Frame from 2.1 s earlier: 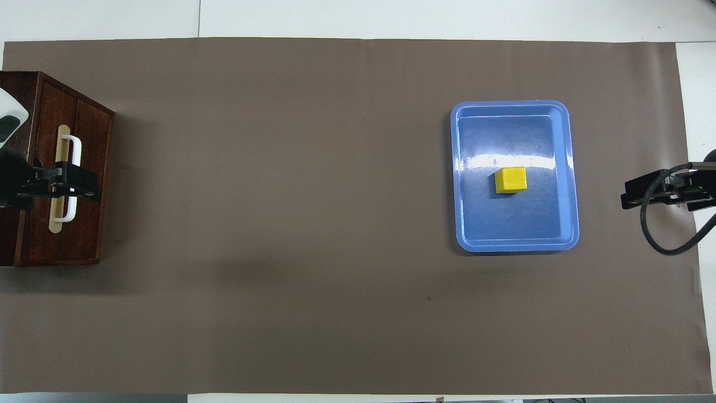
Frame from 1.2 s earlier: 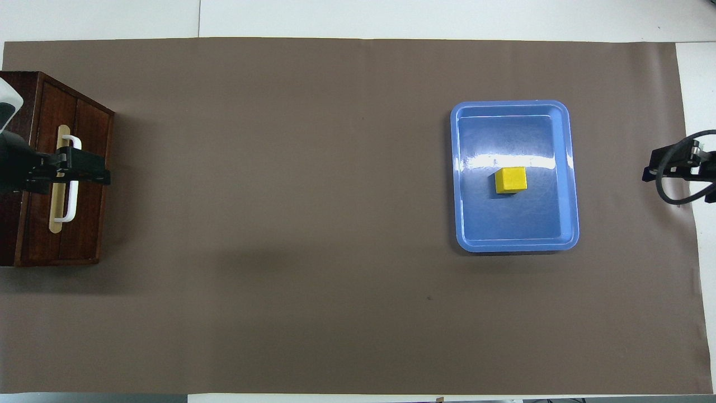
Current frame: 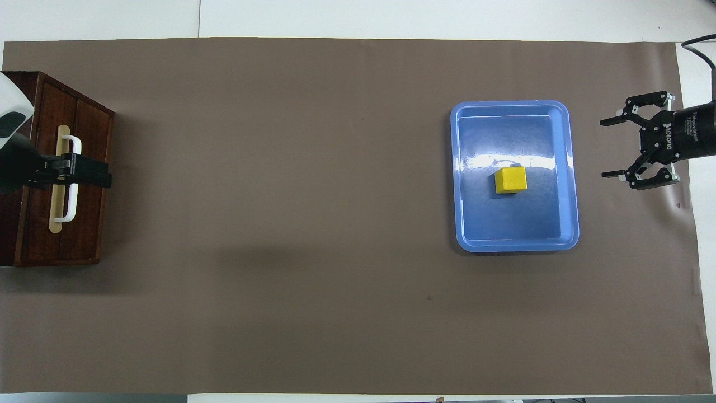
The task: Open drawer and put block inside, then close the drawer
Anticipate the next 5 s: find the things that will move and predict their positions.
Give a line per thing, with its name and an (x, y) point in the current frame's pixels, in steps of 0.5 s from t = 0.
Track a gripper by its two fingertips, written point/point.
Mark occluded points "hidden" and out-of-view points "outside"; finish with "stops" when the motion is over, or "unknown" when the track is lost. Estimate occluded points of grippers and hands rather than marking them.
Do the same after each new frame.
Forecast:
yellow block: (511, 180) (511, 180) (511, 180) (511, 180) (511, 180) (511, 180) (511, 180) (511, 180) (511, 180) (512, 177) (517, 161)
robot's left gripper: (105, 180)/(45, 181) (99, 179)/(40, 182) (104, 186)/(44, 188) (102, 192)/(43, 195) (112, 181)/(55, 178) (120, 158)/(67, 150) (104, 157)/(51, 149) (112, 165)/(60, 156) (133, 162)/(83, 155) (127, 161)/(76, 154) (115, 160)/(63, 154)
robot's right gripper: (603, 173)/(601, 125) (572, 189)/(566, 146) (551, 195)/(542, 156) (537, 201)/(528, 163) (529, 204)/(521, 166) (526, 199)/(520, 161) (520, 195)/(515, 158) (516, 197)/(510, 161) (514, 196)/(509, 167) (512, 191)/(509, 169) (518, 171)/(514, 148)

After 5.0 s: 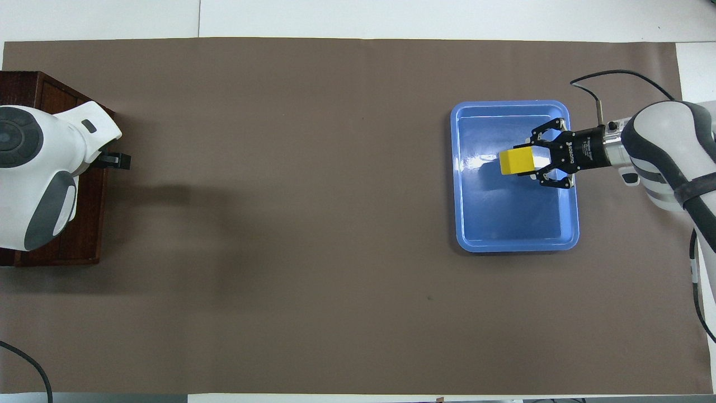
yellow block: (517, 161) (463, 128) (370, 140) (331, 150) (326, 147) stops
wooden drawer with white handle: (22, 172) (30, 172) (53, 172) (67, 173) (76, 173) stops
robot's left gripper: (115, 160)/(63, 154) (131, 159)/(81, 155) (165, 155)/(118, 152) (181, 157)/(134, 153) (186, 158)/(139, 155) (174, 144)/(122, 145) (219, 118)/(183, 154) (256, 101)/(253, 152) (311, 118)/(310, 167) (315, 122)/(317, 170) (315, 133)/(316, 161)
robot's right gripper: (518, 171)/(514, 148) (462, 141)/(460, 115) (373, 150)/(373, 124) (343, 168)/(342, 142) (334, 163)/(333, 137) stops

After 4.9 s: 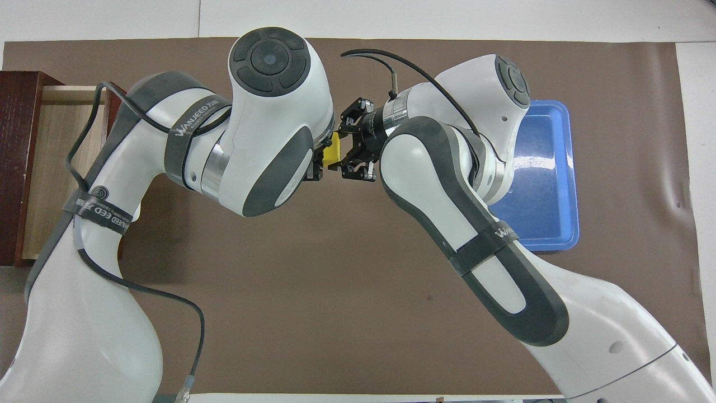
yellow block: (324, 149) (319, 150) (225, 130) (109, 113) (72, 130) (74, 150) (84, 166) (86, 166) (87, 166) (87, 166) hidden
wooden drawer with white handle: (77, 174) (77, 174) (77, 174) (77, 174) (77, 174) (77, 174) (77, 174) (77, 174) (77, 174) (77, 174) (57, 173)
robot's left gripper: (315, 133)/(316, 161) (314, 134)/(314, 162) (252, 117)/(251, 147) (92, 94)/(89, 127) (70, 118)/(64, 147) (66, 133)/(59, 160) (80, 148)/(72, 174) (73, 140)/(61, 184) (82, 106)/(78, 158) (142, 141)/(131, 187) (101, 140)/(92, 186)
robot's right gripper: (332, 165)/(332, 139) (335, 166)/(335, 131) (382, 154)/(382, 108) (492, 167)/(471, 118) (600, 185)/(549, 153) (675, 192)/(617, 181) (676, 199)/(616, 189) (679, 193)/(619, 187) (676, 189)/(616, 189) stops

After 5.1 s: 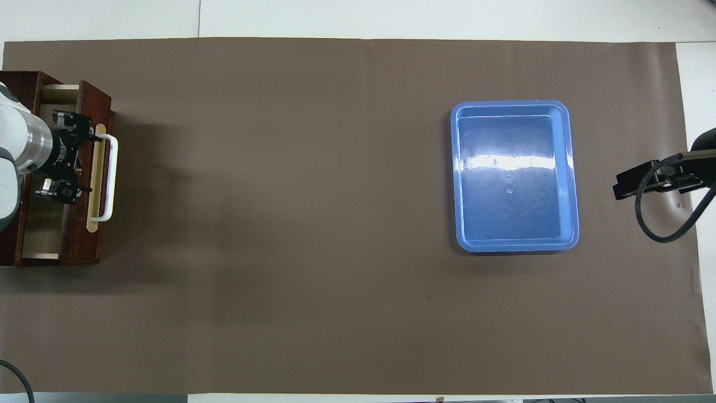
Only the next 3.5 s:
wooden drawer with white handle: (54, 172) (22, 172) stops
robot's left gripper: (95, 140)/(87, 186) (53, 141)/(43, 187) (40, 136)/(14, 182) (81, 167)/(23, 188) (90, 175)/(30, 186) (82, 180)/(21, 188) stops

